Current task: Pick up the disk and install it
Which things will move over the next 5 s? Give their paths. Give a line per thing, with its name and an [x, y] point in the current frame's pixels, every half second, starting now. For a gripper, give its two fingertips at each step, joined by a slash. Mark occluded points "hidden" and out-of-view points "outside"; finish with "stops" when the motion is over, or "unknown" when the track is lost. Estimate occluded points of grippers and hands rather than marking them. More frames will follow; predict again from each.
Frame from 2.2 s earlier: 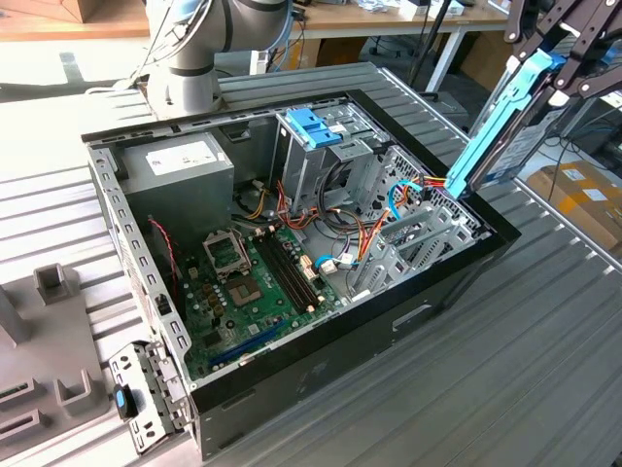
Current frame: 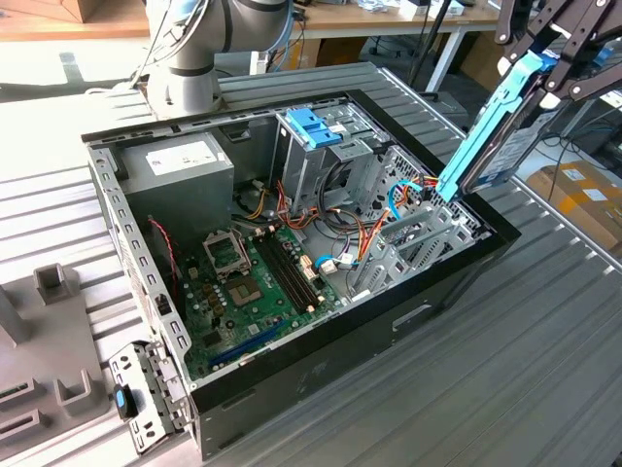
hard disk in blue caddy: [516, 122] [515, 122] [513, 123] [512, 123] [510, 124] [508, 125] [507, 125] [505, 126] [504, 128] stops
gripper: [497, 104]/[519, 122] [496, 104]/[518, 123] [494, 105]/[516, 124] [492, 105]/[514, 124] [490, 106]/[512, 125] [488, 106]/[510, 126] [486, 107]/[508, 126] [483, 108]/[506, 128] [482, 111]/[503, 131] stops

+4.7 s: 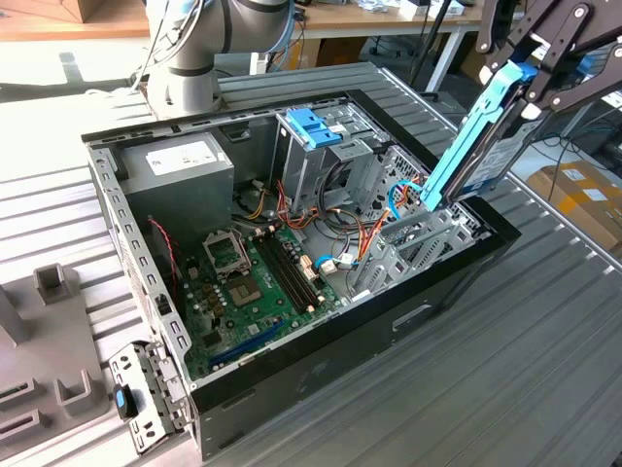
hard disk in blue caddy: [502, 131] [501, 132] [500, 134] [500, 135] [499, 136] [498, 137] [497, 138] stops
gripper: [480, 113]/[502, 133] [480, 114]/[501, 134] [479, 116]/[500, 135] [478, 117]/[500, 136] [477, 118]/[499, 138] [477, 119]/[498, 139] [476, 120]/[497, 140] [475, 121]/[496, 141] stops

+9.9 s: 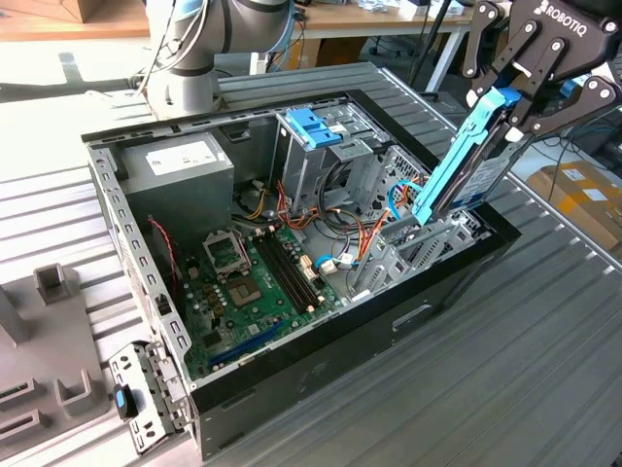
hard disk in blue caddy: [489, 151] [488, 152] [488, 153] [487, 153] [486, 155] [484, 157] [483, 158] [481, 160] stops
gripper: [468, 134]/[488, 153] [467, 135]/[487, 154] [467, 136]/[487, 155] [466, 137]/[486, 156] [465, 138]/[485, 157] [465, 139]/[485, 158] [464, 140]/[484, 159] [460, 145]/[479, 164] stops

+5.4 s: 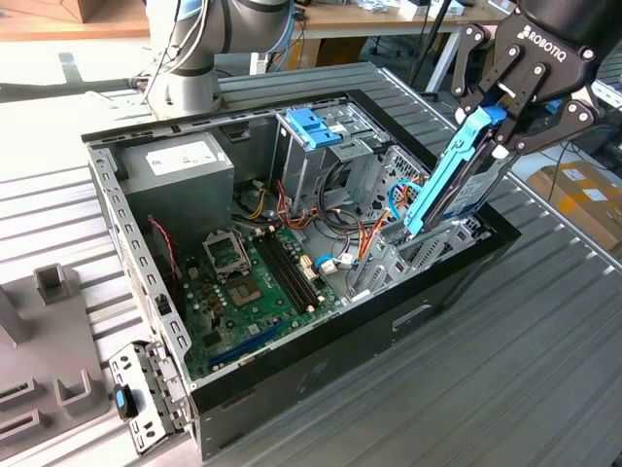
hard disk in blue caddy: [478, 164] [478, 165] [477, 166] [475, 168] [472, 169] [470, 169] [467, 169] stops
gripper: [457, 149]/[476, 168] [457, 150]/[476, 169] [456, 151]/[475, 170] [454, 154]/[473, 173] [452, 156]/[471, 175] stops

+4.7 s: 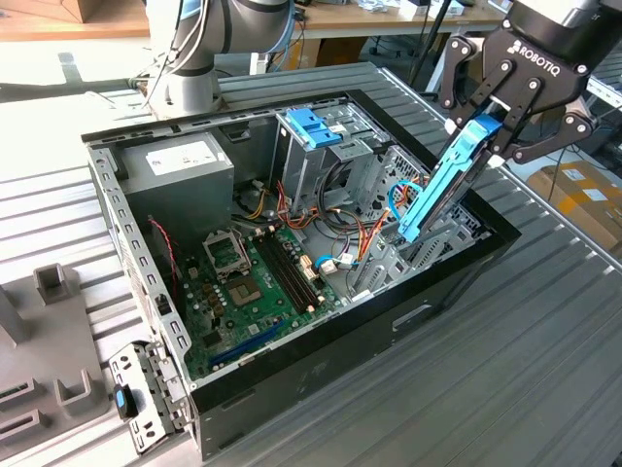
hard disk in blue caddy: [464, 168] [463, 169] [462, 170] [461, 171] [460, 171] [457, 171] [454, 171] [452, 172] [451, 174] stops
gripper: [448, 157]/[470, 175] [447, 158]/[470, 175] [446, 159]/[468, 177] [445, 160]/[466, 178] [444, 160]/[463, 179] [442, 160]/[460, 179] [439, 159]/[457, 177] [436, 161]/[455, 180] [436, 163]/[454, 181] [435, 165]/[453, 183] [433, 167]/[451, 185]

